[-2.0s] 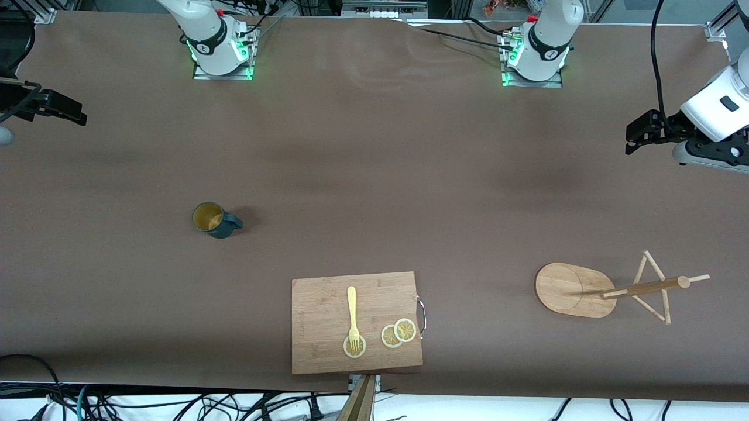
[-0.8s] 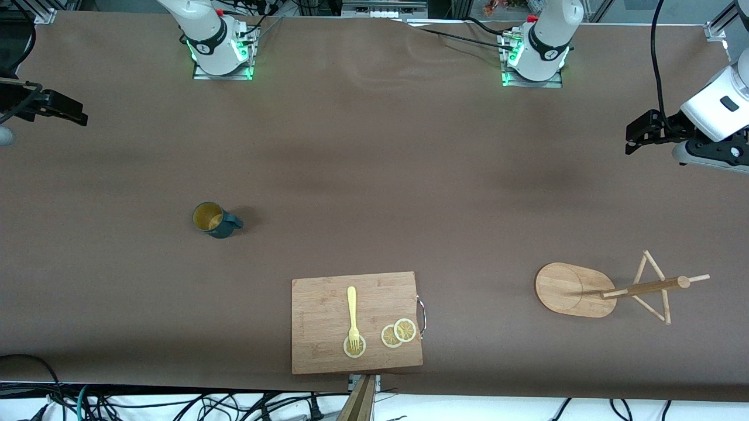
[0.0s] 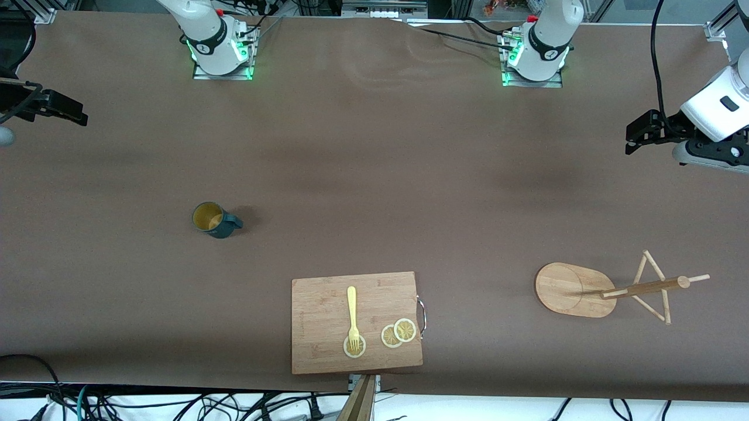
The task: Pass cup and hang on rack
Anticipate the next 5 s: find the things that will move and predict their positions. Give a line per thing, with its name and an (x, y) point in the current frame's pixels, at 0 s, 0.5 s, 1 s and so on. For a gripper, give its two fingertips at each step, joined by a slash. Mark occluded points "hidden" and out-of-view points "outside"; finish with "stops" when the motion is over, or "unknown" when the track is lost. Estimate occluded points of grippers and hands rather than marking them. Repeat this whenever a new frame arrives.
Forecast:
teal cup with yellow interior: (215, 220) (215, 220) (215, 220) (215, 220) (215, 220) (215, 220) (215, 220) (215, 220) (217, 219) (250, 228) (329, 217)
robot's right gripper: (35, 117)/(84, 121) (53, 132)/(98, 136) (100, 167)/(141, 167) (136, 202)/(173, 201) (160, 211)/(195, 213) (172, 209)/(205, 212) (177, 210)/(208, 213) (188, 212)/(204, 214) (195, 215)/(197, 215) (228, 225)/(229, 225) (309, 211)/(311, 212)

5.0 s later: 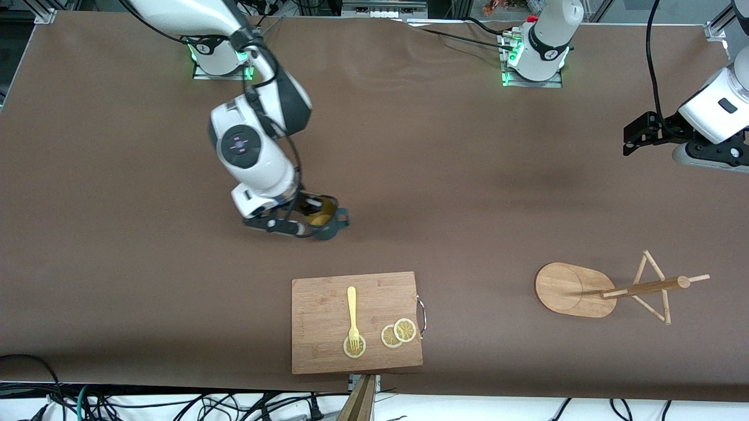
teal cup with yellow interior: (324, 219) (396, 198) (425, 180) (438, 171) stops
robot's left gripper: (626, 151)/(675, 159) (627, 151)/(675, 159) (627, 151)/(676, 159) (627, 151)/(675, 159) (626, 150)/(675, 157) (623, 155)/(670, 162) (610, 166)/(655, 174) (579, 155)/(620, 169) (556, 142)/(576, 174) (527, 155)/(531, 189) (497, 159)/(496, 192)
robot's right gripper: (304, 212)/(306, 213) (377, 190)/(378, 191) (407, 172)/(409, 172) (423, 164)/(425, 164) (424, 161)/(430, 163) (417, 156)/(445, 163) (380, 173)/(414, 177) (328, 197)/(365, 195) (268, 223)/(305, 215) (202, 226)/(242, 218) (139, 211)/(181, 209)

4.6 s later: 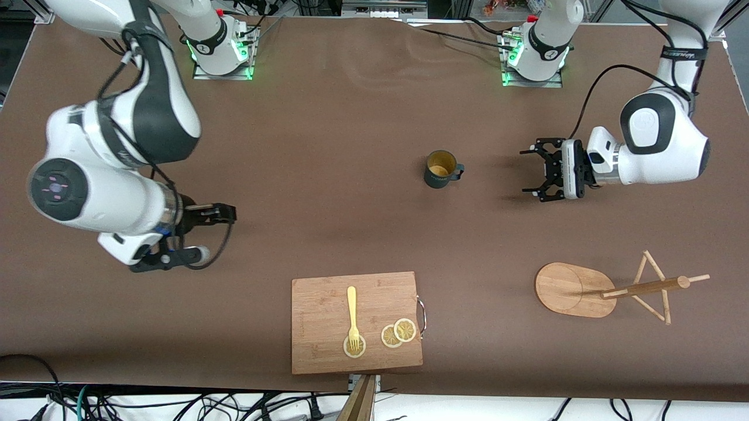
teal cup with yellow interior: (442, 168) (442, 168) (442, 168) (441, 168) (439, 167) (457, 171) (503, 178) (560, 179) (614, 202) (635, 232) (639, 250)
robot's left gripper: (521, 154)/(523, 188) (491, 159)/(491, 191) (464, 153)/(461, 183) (453, 158)/(452, 183) (446, 162)/(445, 168) (463, 169)/(463, 176) (513, 173)/(512, 180) (572, 172)/(567, 177) (633, 193)/(627, 195) (649, 225)/(642, 225) (657, 244)/(649, 244)
robot's right gripper: (190, 226)/(230, 219) (121, 208)/(163, 207) (52, 176)/(100, 177) (3, 131)/(56, 136) (9, 122)/(63, 124) (11, 124)/(65, 126) (8, 124)/(62, 126) (7, 124)/(61, 126) (7, 124)/(61, 126) (5, 125)/(59, 125) outside/(53, 125)

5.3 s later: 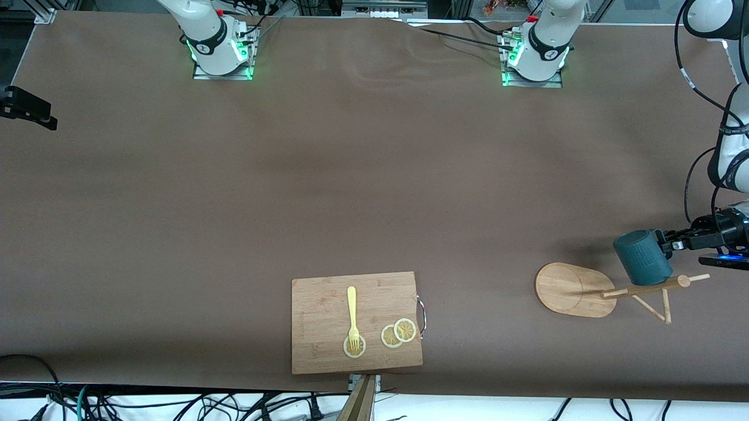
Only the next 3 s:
robot's left gripper: (659, 249)/(651, 248) (663, 247)/(643, 244) (671, 240)/(663, 235) (680, 219)/(705, 222) (625, 201)/(671, 211) (602, 163)/(649, 173) (605, 160)/(650, 168)

